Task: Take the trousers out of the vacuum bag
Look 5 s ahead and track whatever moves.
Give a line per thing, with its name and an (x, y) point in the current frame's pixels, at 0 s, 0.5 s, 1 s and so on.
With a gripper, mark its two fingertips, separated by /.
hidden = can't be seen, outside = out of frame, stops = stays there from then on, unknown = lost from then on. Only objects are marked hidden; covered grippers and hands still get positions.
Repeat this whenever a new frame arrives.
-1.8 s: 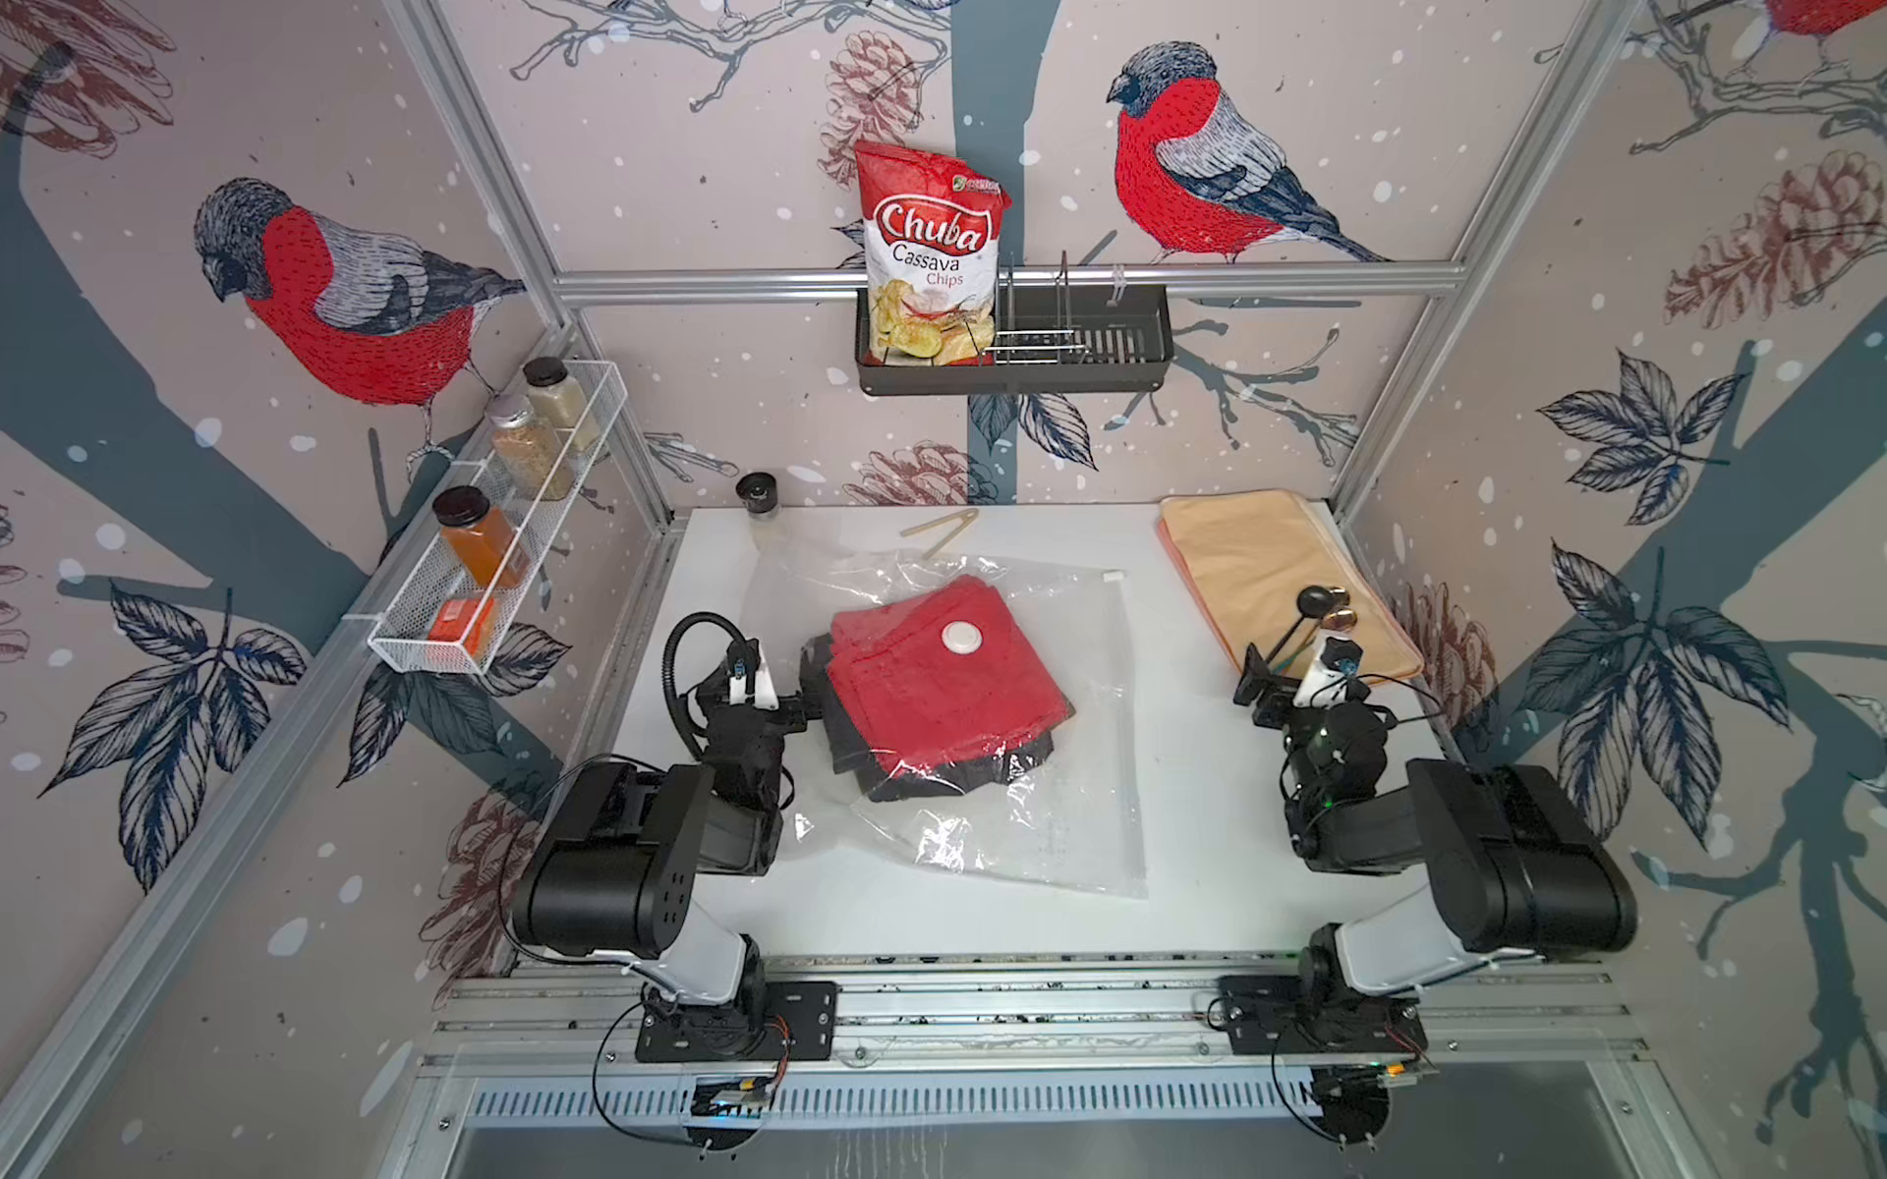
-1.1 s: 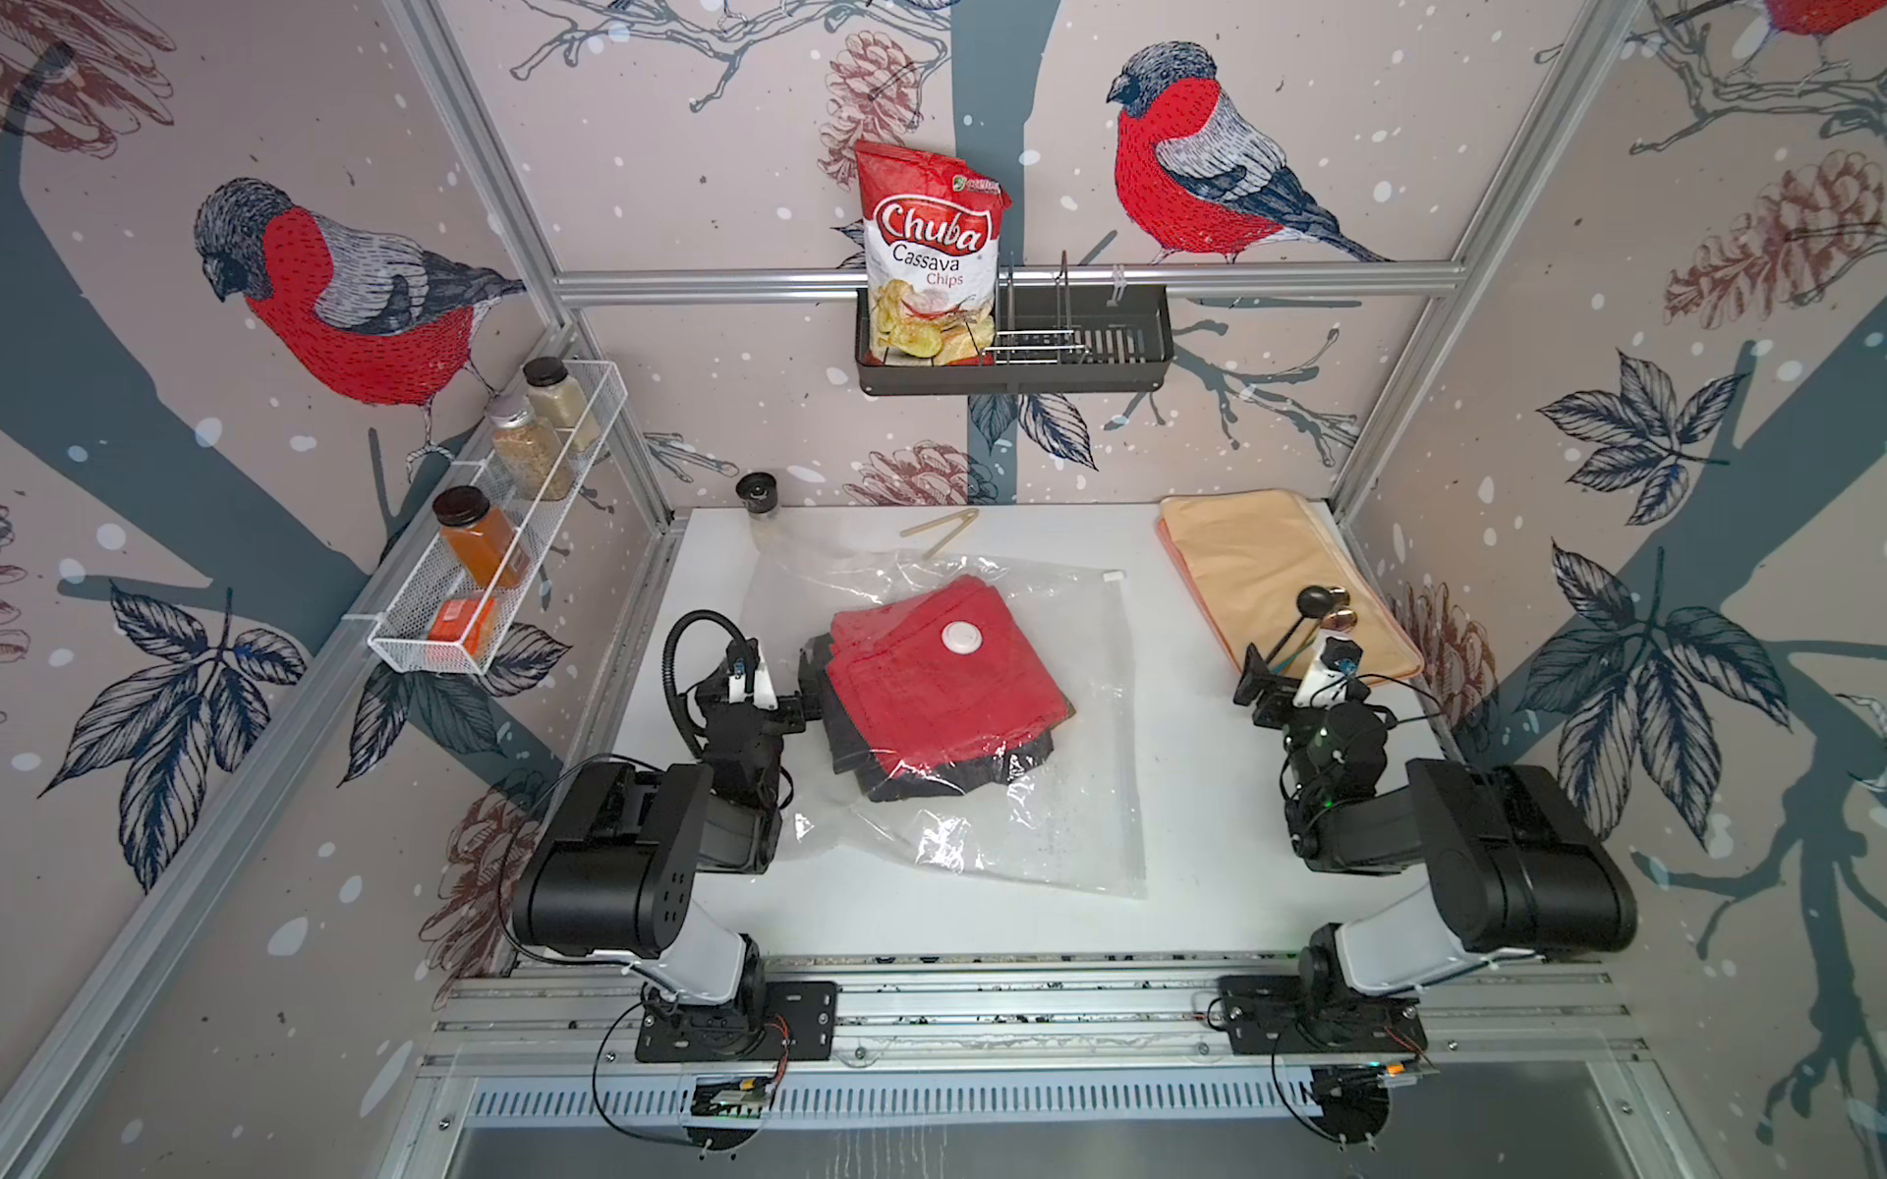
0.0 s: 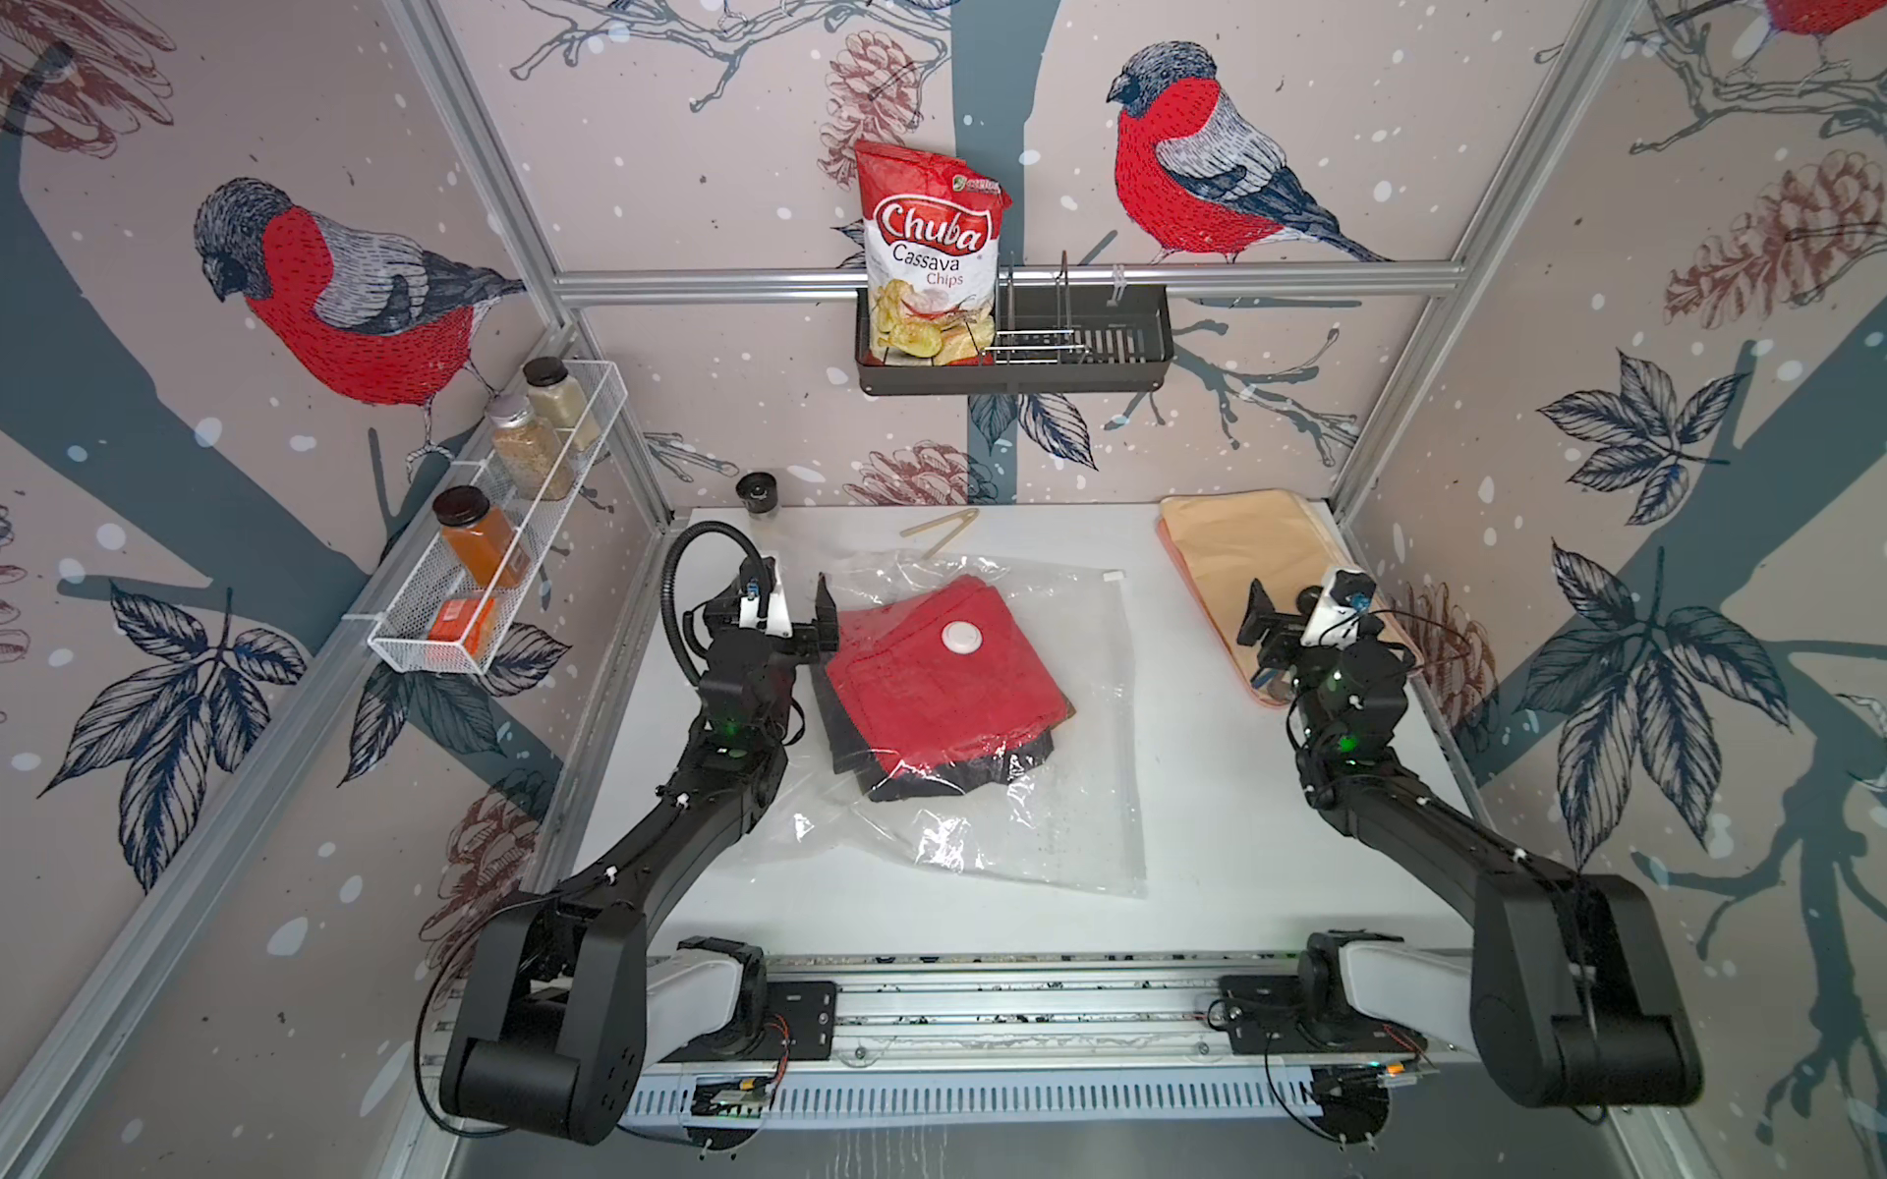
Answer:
robot's left gripper: (743, 579)/(821, 579) (806, 557)/(880, 574) (846, 564)/(916, 584) (941, 599)/(1004, 628) (962, 614)/(1025, 643) (952, 615)/(1016, 644) (946, 616)/(1011, 645) (945, 623)/(1009, 651) (963, 640)/(1025, 672) (1025, 704)/(1096, 742) (1021, 703)/(1094, 718)
robot's right gripper: (1254, 584)/(1333, 593) (1221, 587)/(1292, 587) (1181, 603)/(1240, 600) (1180, 611)/(1242, 609) (1155, 637)/(1202, 637) (1116, 641)/(1150, 645) (1091, 657)/(1121, 659) (1100, 650)/(1104, 650) (1081, 594)/(1082, 594) (1014, 569)/(1016, 569) (1023, 564)/(1025, 564)

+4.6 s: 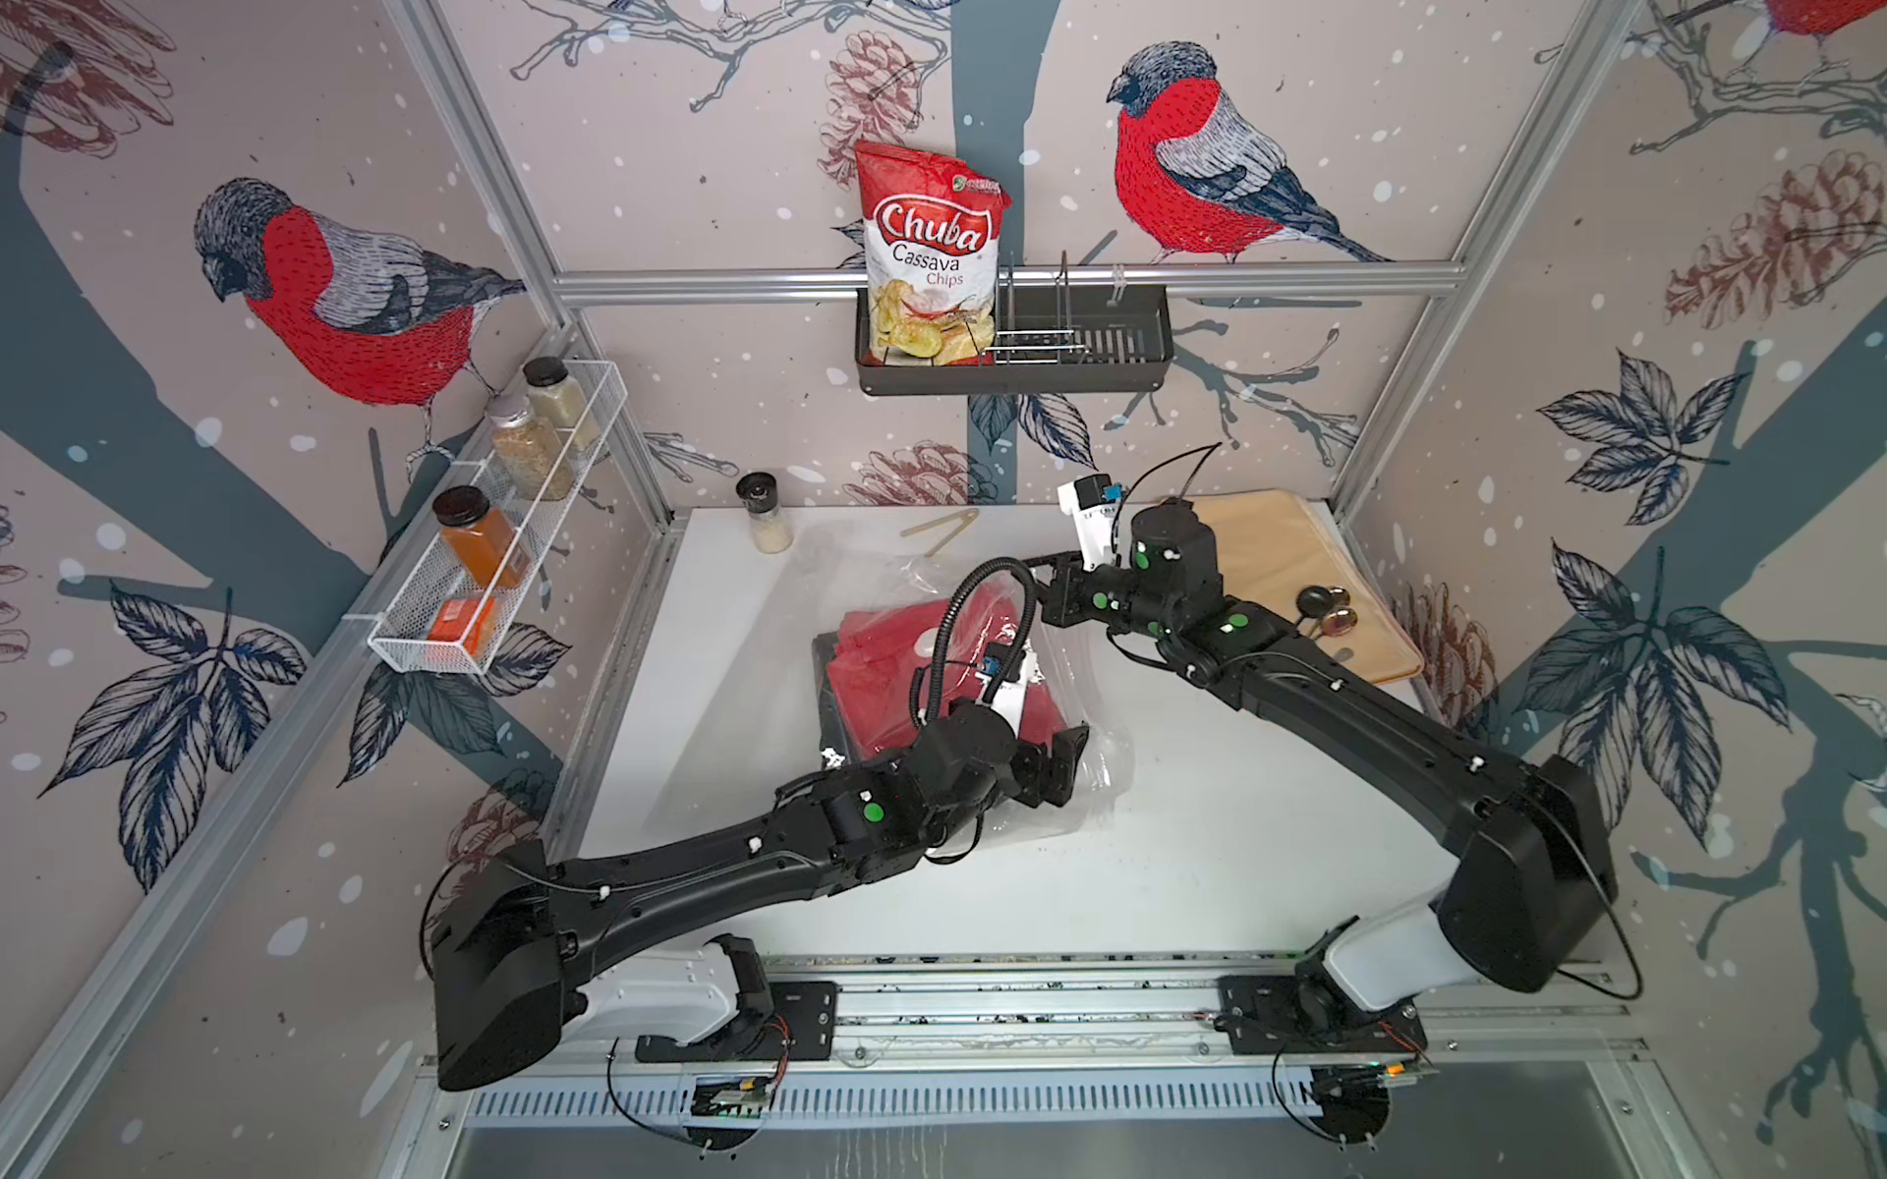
robot's left gripper: (1015, 706)/(1086, 733) (1026, 701)/(1100, 714) (1018, 692)/(1079, 697) (1018, 688)/(1050, 690) (970, 674)/(1037, 683) (1021, 676)/(1086, 689) (1005, 687)/(1040, 690) (987, 679)/(989, 679) (1002, 679)/(1004, 679) (990, 670)/(992, 671) (957, 664)/(959, 664)
robot's right gripper: (1012, 568)/(1014, 568) (1024, 565)/(1026, 565) (1026, 575)/(1027, 575) (1027, 584)/(1029, 584) (1014, 586)/(1015, 586) (1003, 589)/(1004, 589) (1012, 590)/(1013, 591) (1014, 603)/(1015, 603) (1008, 608)/(1010, 608) (1006, 620)/(1033, 618) (1051, 625)/(1084, 620)

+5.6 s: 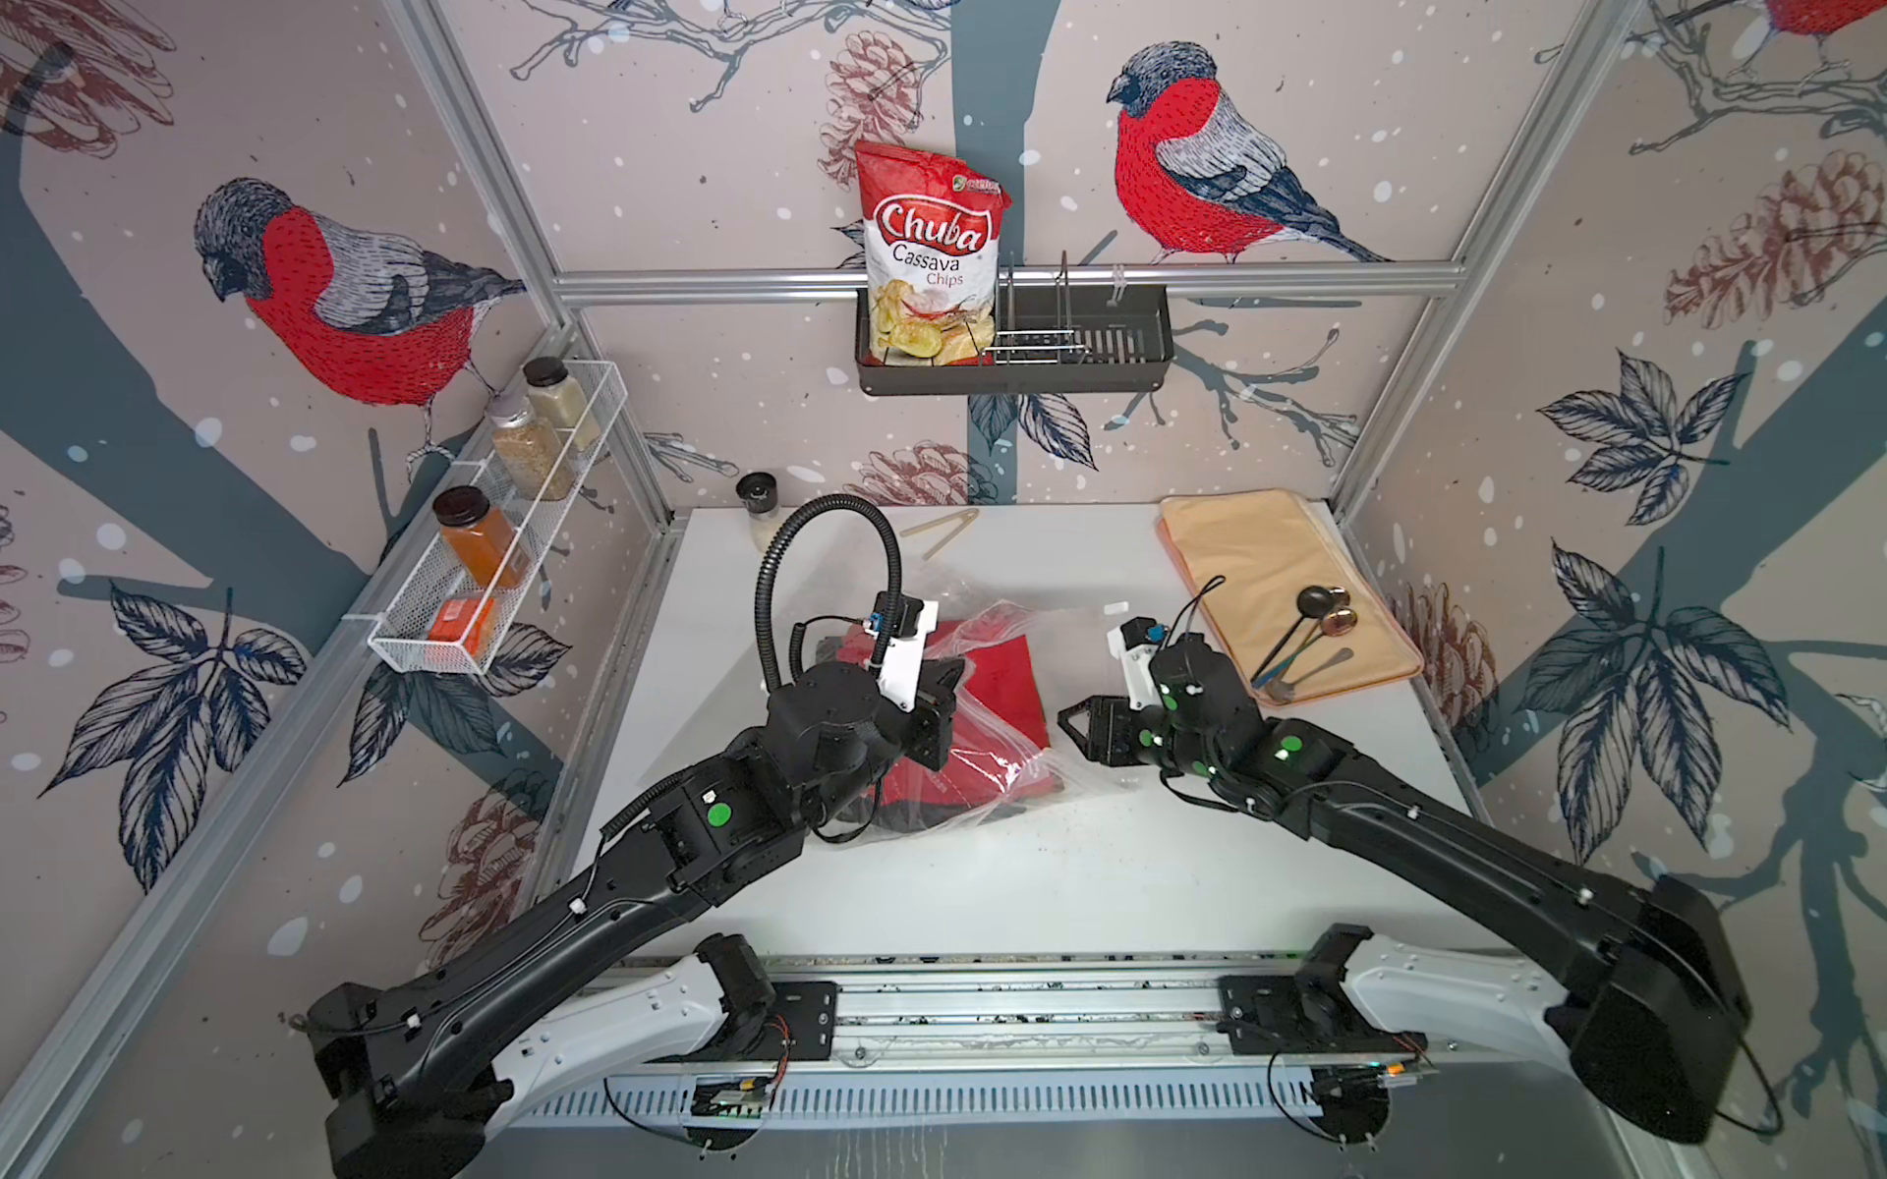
red folded trousers: (940, 719) (940, 722) (943, 719) (943, 719) (943, 719) (943, 719) (940, 719) (938, 719) (943, 716) (971, 700) (1039, 674)
robot's left gripper: (958, 661)/(960, 662) (981, 673)/(982, 673) (995, 627)/(997, 628) (997, 610)/(999, 611) (999, 615)/(1001, 615) (997, 618)/(999, 618) (997, 618)/(999, 619) (996, 621)/(998, 622) (996, 622)/(998, 622) (994, 596)/(995, 597) (994, 587)/(996, 587)
robot's right gripper: (1059, 718)/(1091, 718) (1042, 709)/(1065, 713) (1045, 711)/(1067, 714) (1055, 724)/(1077, 729) (1029, 727)/(1048, 733) (1015, 728)/(1030, 734) (1004, 726)/(1020, 733) (994, 732)/(1003, 736) (1007, 719)/(1012, 720) (1028, 673)/(1034, 673) (1079, 632)/(1086, 633)

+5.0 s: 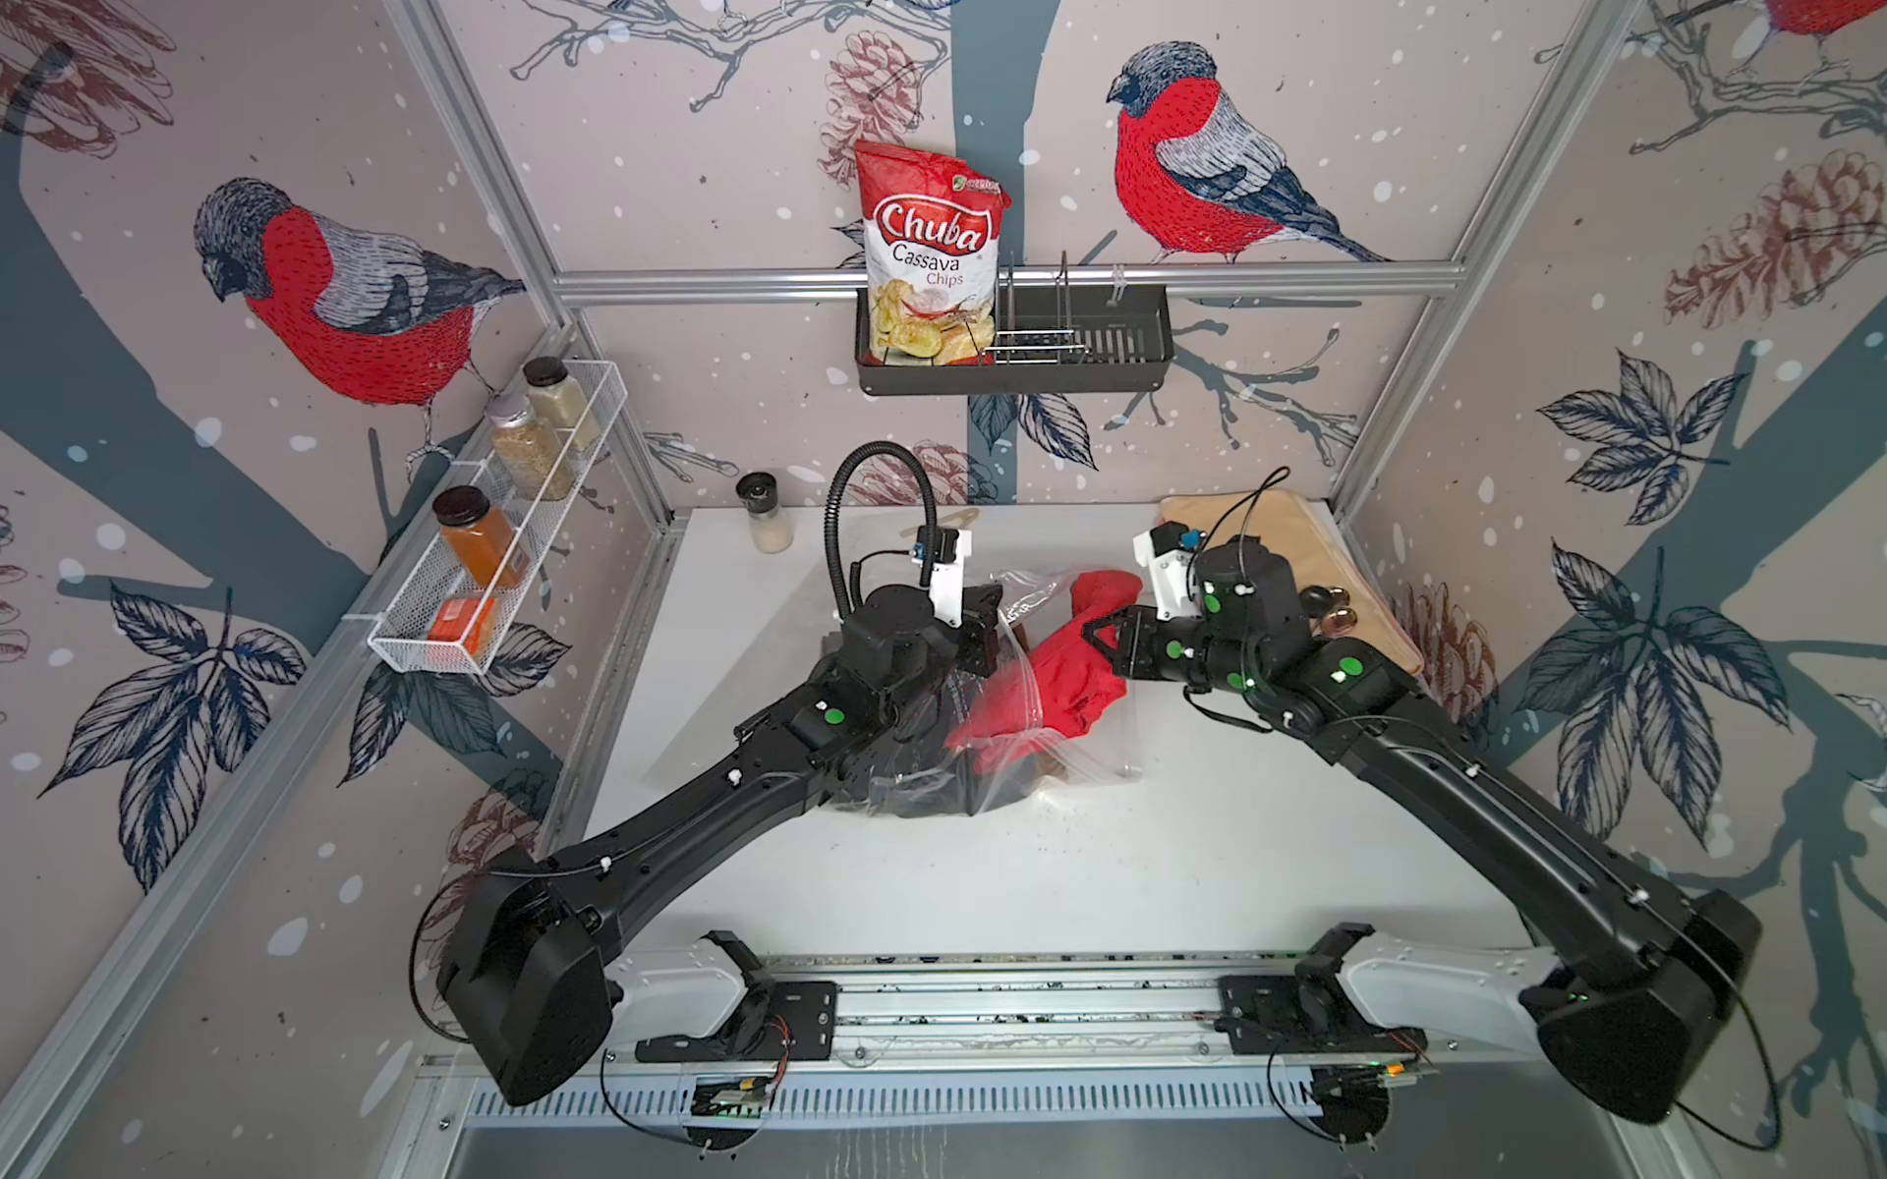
clear plastic vacuum bag: (896, 684) (897, 686) (899, 690) (861, 674) (817, 655) (774, 637) (761, 643) (770, 646) (783, 646) (797, 646) (816, 648)
red folded trousers: (1044, 672) (1088, 628) (1095, 595) (1109, 581) (1124, 573) (1135, 560) (1094, 488) (1095, 675) (1118, 672) (1133, 687) (1138, 692)
dark grey folded trousers: (932, 728) (932, 730) (931, 734) (886, 716) (834, 693) (783, 672) (773, 678) (779, 684) (789, 681) (803, 678) (817, 676)
mustard folded trousers: (952, 725) (952, 725) (952, 725) (907, 711) (854, 694) (804, 679) (794, 690) (800, 692) (810, 687) (821, 682) (835, 676)
robot's left gripper: (996, 588)/(997, 588) (987, 605)/(988, 605) (971, 622)/(972, 622) (910, 611)/(911, 611) (813, 569)/(815, 568) (696, 512)/(698, 511) (714, 525)/(716, 524) (739, 527)/(741, 526) (764, 526)/(765, 526) (796, 524)/(798, 524) (849, 539)/(851, 539)
robot's right gripper: (1084, 629)/(1091, 630) (1131, 553)/(1139, 555) (1139, 522)/(1147, 523) (1169, 489)/(1177, 491) (1215, 488)/(1222, 491) (1173, 497)/(1180, 500) (1107, 435)/(1114, 436) (1146, 641)/(1153, 643) (1159, 686)/(1187, 699) (1155, 688)/(1200, 704) (1071, 666)/(1109, 672)

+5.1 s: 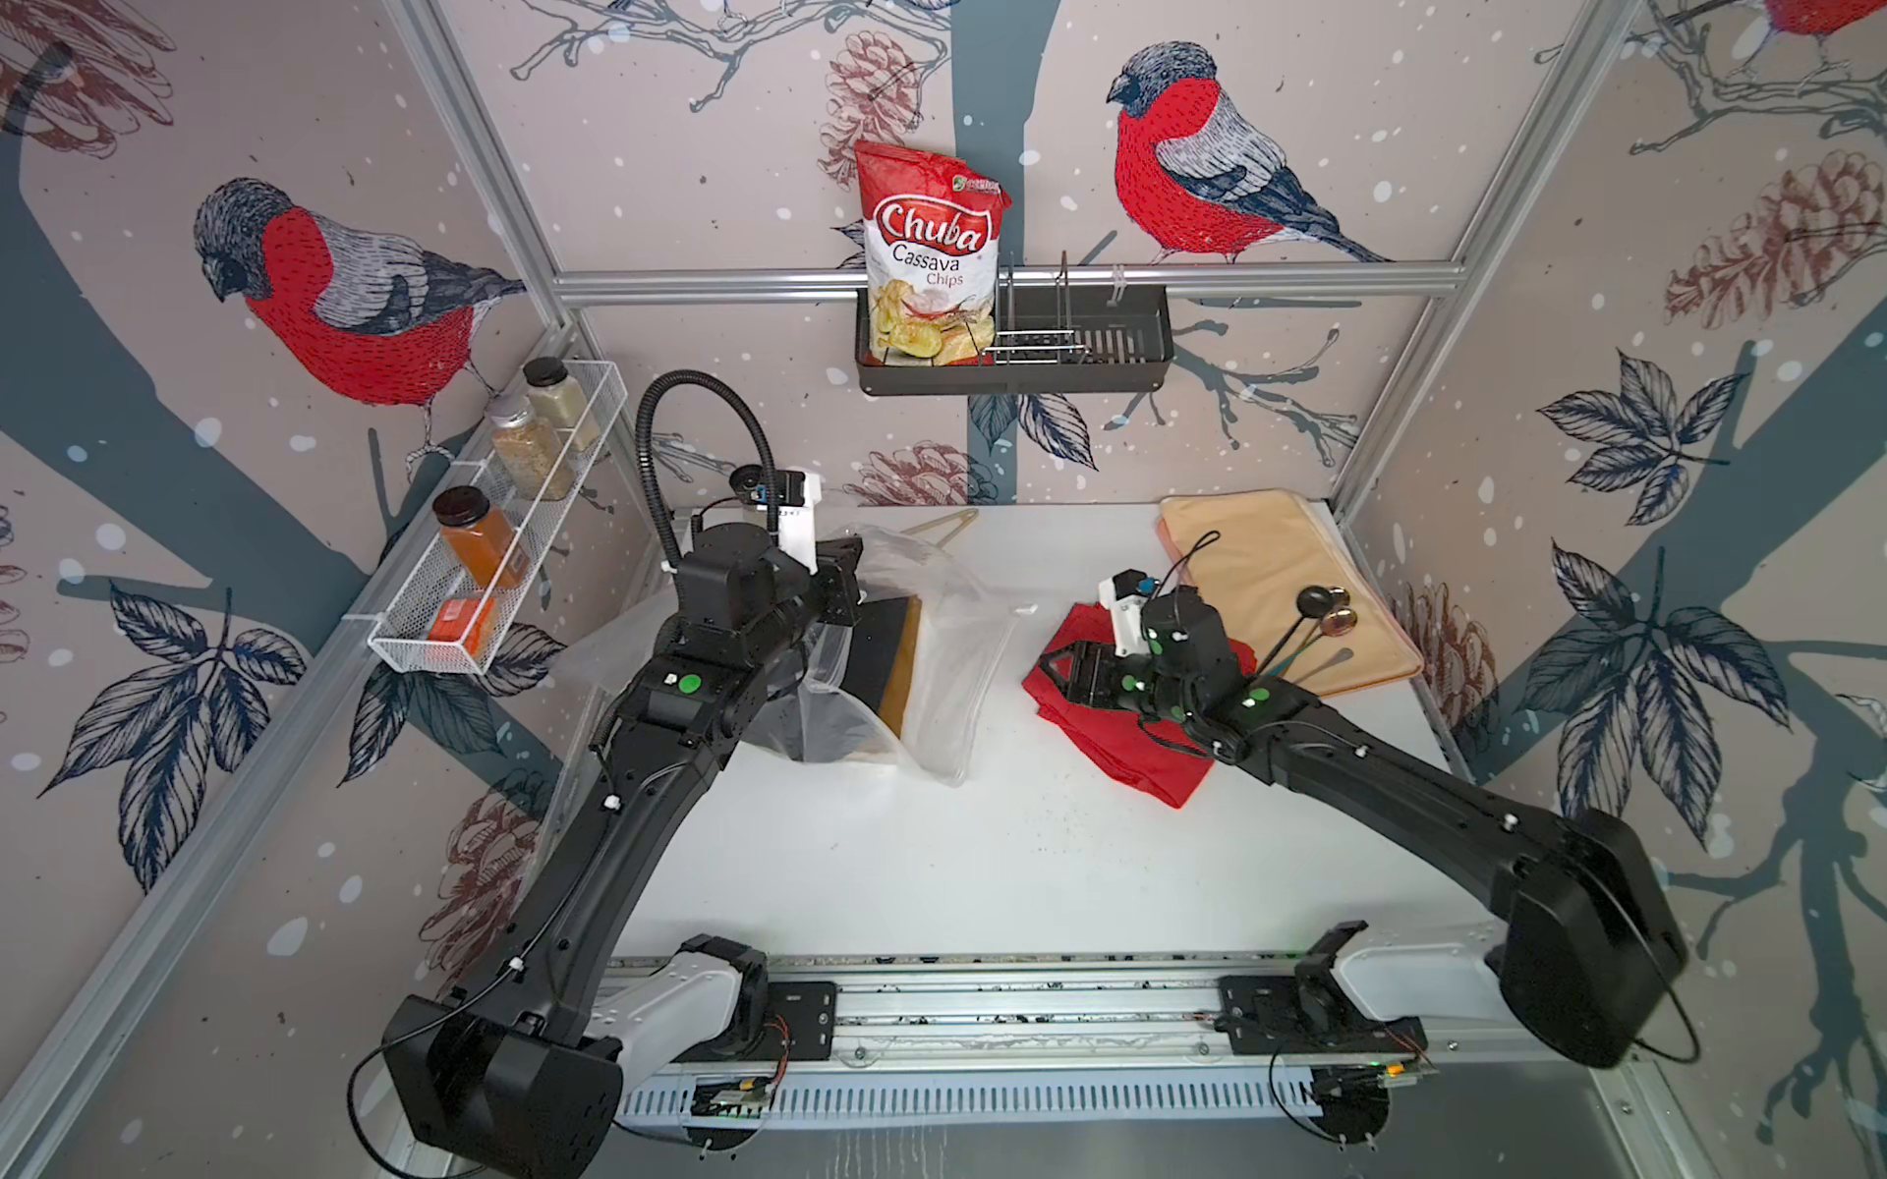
clear plastic vacuum bag: (820, 648) (820, 648) (814, 648) (811, 648) (811, 648) (811, 648) (811, 648) (811, 648) (818, 650) (844, 654) (881, 657)
dark grey folded trousers: (820, 675) (829, 672) (828, 669) (826, 669) (826, 669) (826, 669) (826, 669) (828, 667) (836, 666) (856, 663) (884, 656)
mustard folded trousers: (837, 675) (846, 672) (849, 669) (849, 669) (849, 669) (849, 669) (849, 669) (849, 669) (856, 673) (883, 681) (918, 690)
robot's left gripper: (858, 542)/(860, 542) (886, 547)/(888, 548) (905, 551)/(906, 551) (909, 551)/(910, 552) (911, 553)/(913, 553) stops
robot's right gripper: (1041, 662)/(1076, 666) (929, 652)/(957, 654) (901, 659)/(929, 665) (898, 661)/(926, 671) (899, 665)/(927, 675) (891, 659)/(918, 671) (878, 657)/(903, 669) (867, 655)/(889, 668) (882, 662)/(885, 664) (884, 645)/(888, 647) (910, 617)/(914, 617)

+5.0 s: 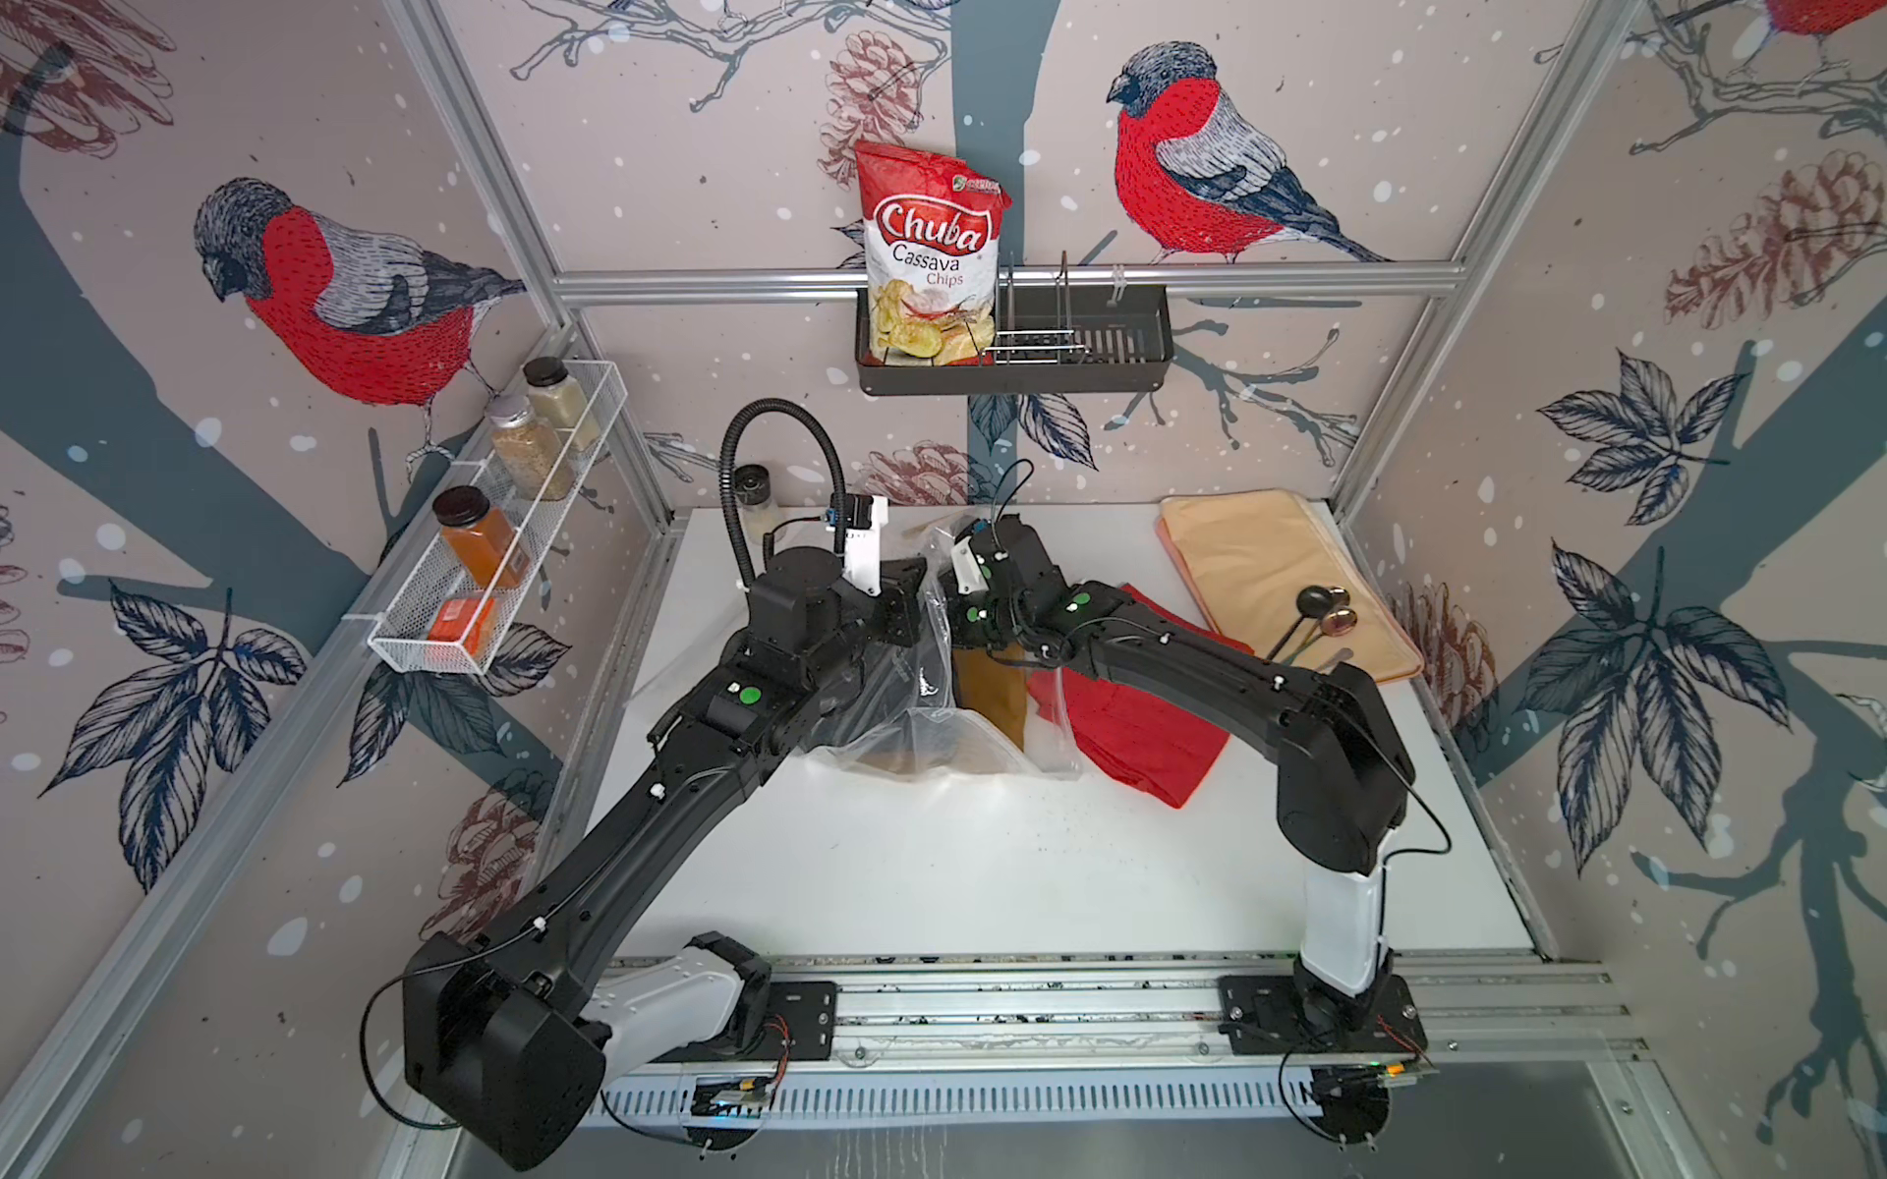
clear plastic vacuum bag: (879, 657) (908, 648) (914, 646) (914, 651) (896, 663) (868, 659) (841, 655) stops
dark grey folded trousers: (882, 657) (917, 643) (958, 628) (1000, 619) (1035, 546) (1087, 517) (1110, 517) (1101, 549) (1105, 650) (1118, 644) (1123, 657)
mustard folded trousers: (917, 690) (935, 693) (935, 693) (935, 693) (927, 690) (903, 691) (872, 695) (853, 699) stops
robot's left gripper: (922, 563)/(924, 564) (927, 572)/(929, 572) (933, 568)/(935, 568) (928, 571)/(930, 571) (846, 568)/(847, 568) (790, 568)/(792, 568) (755, 542)/(757, 541) (757, 546)/(759, 546) (774, 547)/(776, 547) (783, 547)/(785, 547) (791, 549)/(792, 549)
robot's right gripper: (907, 618)/(912, 618) (927, 594)/(931, 594) (952, 575)/(956, 575) (989, 564)/(994, 564) (1062, 454)/(1066, 454) (1145, 375)/(1149, 377) (1120, 462)/(1124, 464) (1115, 472)/(1119, 474) (1153, 630)/(1157, 633) (1165, 591)/(1169, 593) (1179, 668)/(1184, 671)

